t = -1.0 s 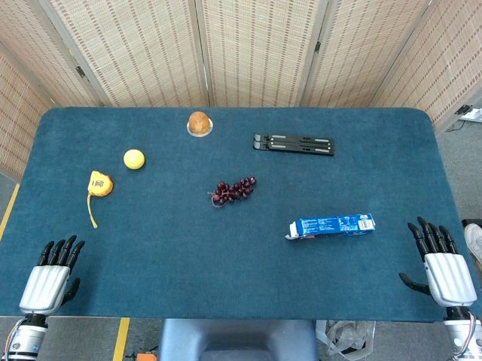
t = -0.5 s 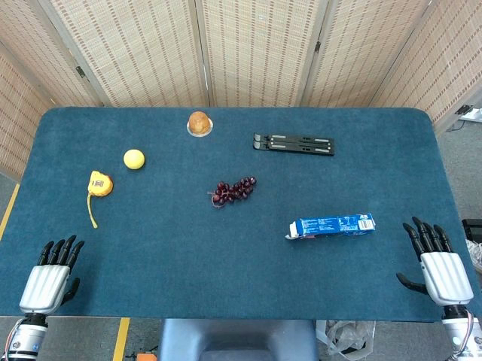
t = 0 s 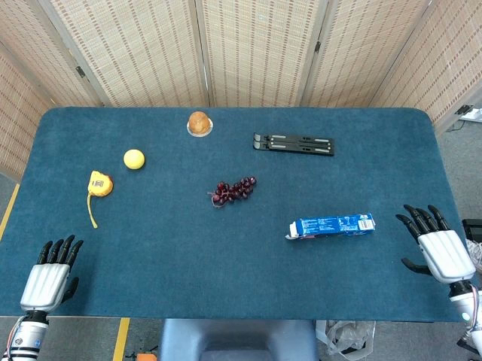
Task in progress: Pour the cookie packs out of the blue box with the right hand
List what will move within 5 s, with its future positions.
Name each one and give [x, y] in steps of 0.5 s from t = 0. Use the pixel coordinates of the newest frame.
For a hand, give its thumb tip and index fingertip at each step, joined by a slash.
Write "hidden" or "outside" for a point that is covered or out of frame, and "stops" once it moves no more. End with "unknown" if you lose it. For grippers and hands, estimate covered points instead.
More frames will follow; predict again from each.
blue cookie box: [332, 226] [332, 226] [332, 226] [332, 226] [332, 225] [332, 225] [337, 222] [349, 213] [356, 202] [361, 180] [362, 176]
blue cookie pack: hidden hidden hidden hidden hidden hidden hidden [327, 215] [325, 213] [321, 210] [338, 236]
right robot hand: [402, 259]/[397, 215] [377, 247]/[373, 214] [371, 244]/[365, 211] [365, 236]/[360, 206] [358, 236]/[354, 209] [358, 235]/[356, 211] [362, 231]/[360, 208] [376, 220]/[372, 196] [379, 206]/[368, 184] [383, 189]/[370, 169] [387, 189]/[379, 168]

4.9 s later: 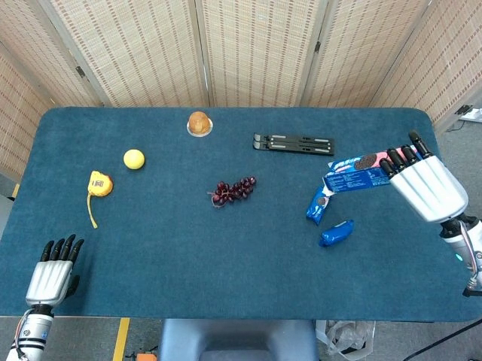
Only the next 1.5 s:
blue cookie box: [368, 170] [340, 201] [340, 224] [337, 229]
blue cookie pack: [337, 233] [344, 247] stops
right robot hand: [392, 183]/[381, 162] [368, 215]/[368, 191] [371, 237]/[368, 197] [387, 253]/[386, 202]

